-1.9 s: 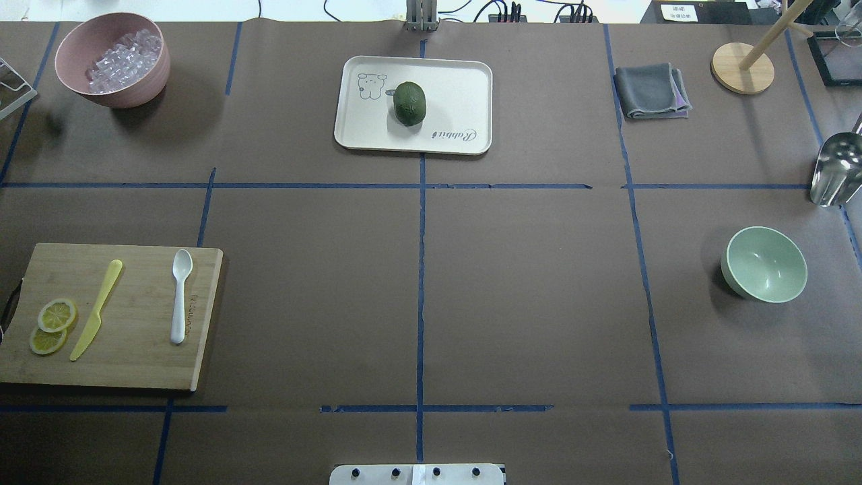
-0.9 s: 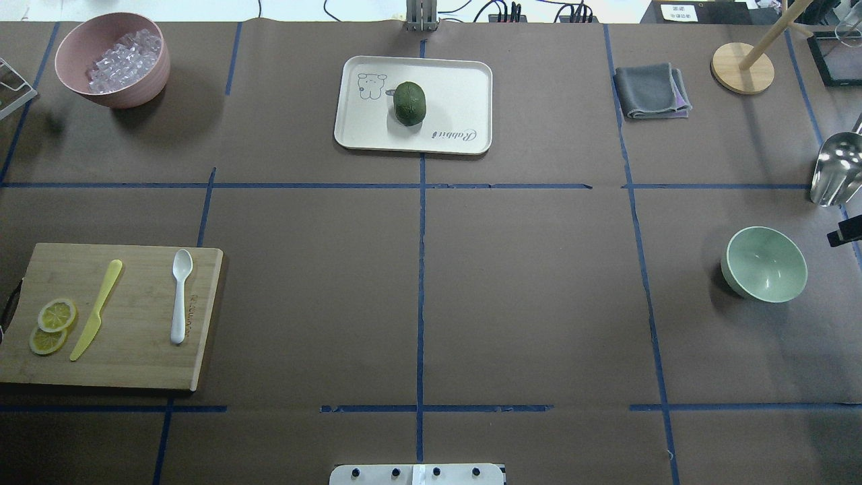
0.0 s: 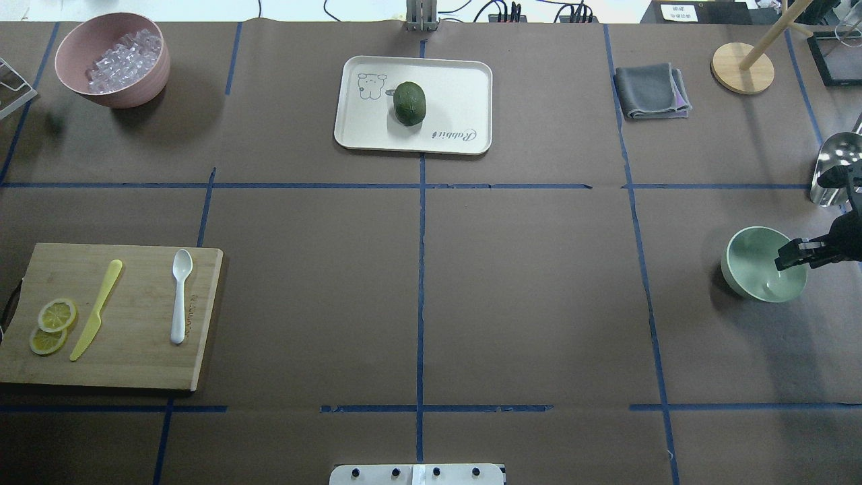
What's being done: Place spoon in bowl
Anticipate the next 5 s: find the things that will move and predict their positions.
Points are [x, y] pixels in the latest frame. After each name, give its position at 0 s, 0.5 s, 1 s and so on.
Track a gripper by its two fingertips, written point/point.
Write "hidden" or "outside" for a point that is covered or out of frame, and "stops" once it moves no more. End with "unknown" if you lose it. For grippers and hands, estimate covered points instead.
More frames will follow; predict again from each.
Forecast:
green bowl: [764, 264] [751, 262] [703, 235] [635, 209] [450, 238] [408, 258] [411, 261] stops
robot's right gripper: [780, 263]/[814, 260] [789, 260]/[792, 259] [724, 225]/[726, 225] [611, 200]/[613, 200] [485, 245]/[488, 246] [445, 269]/[448, 270] [448, 275]/[450, 276] [443, 266]/[467, 273] [475, 211]/[527, 226] [624, 161]/[675, 163] [809, 180]/[857, 167]

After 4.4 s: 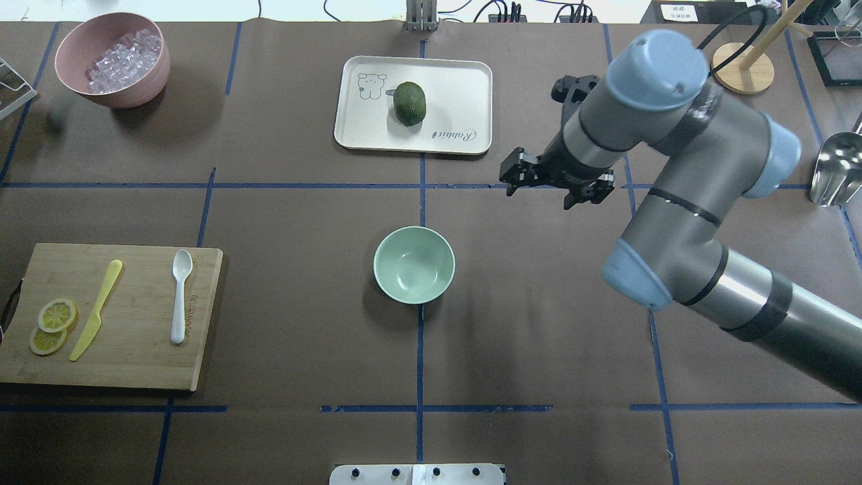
robot's left gripper: outside outside outside outside [17, 224]/[74, 223] [89, 257]/[145, 253] [127, 272]/[180, 271] [140, 287]/[192, 288] [157, 293]/[195, 294] [170, 294]/[197, 295] [175, 295]/[194, 295]
robot's right gripper: [575, 168]/[627, 175] [756, 172]/[805, 161] outside outside outside stops

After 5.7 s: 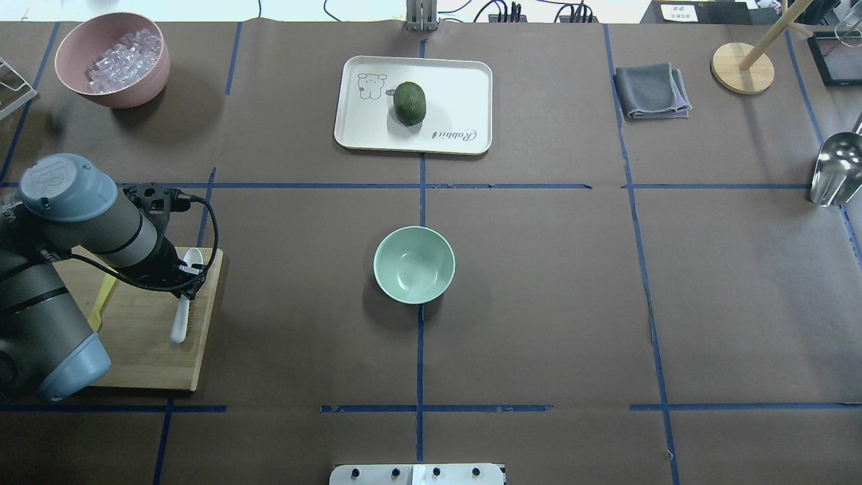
white spoon: [186, 294] [267, 284] [348, 274] [378, 277] [408, 280] stops
robot's left gripper: [195, 289]/[203, 289] [273, 267]/[281, 268] [370, 274]/[379, 275] [402, 277]/[411, 278] [387, 271]/[436, 272] [333, 254]/[385, 261] [183, 221]/[231, 239] outside/[24, 217] outside outside outside

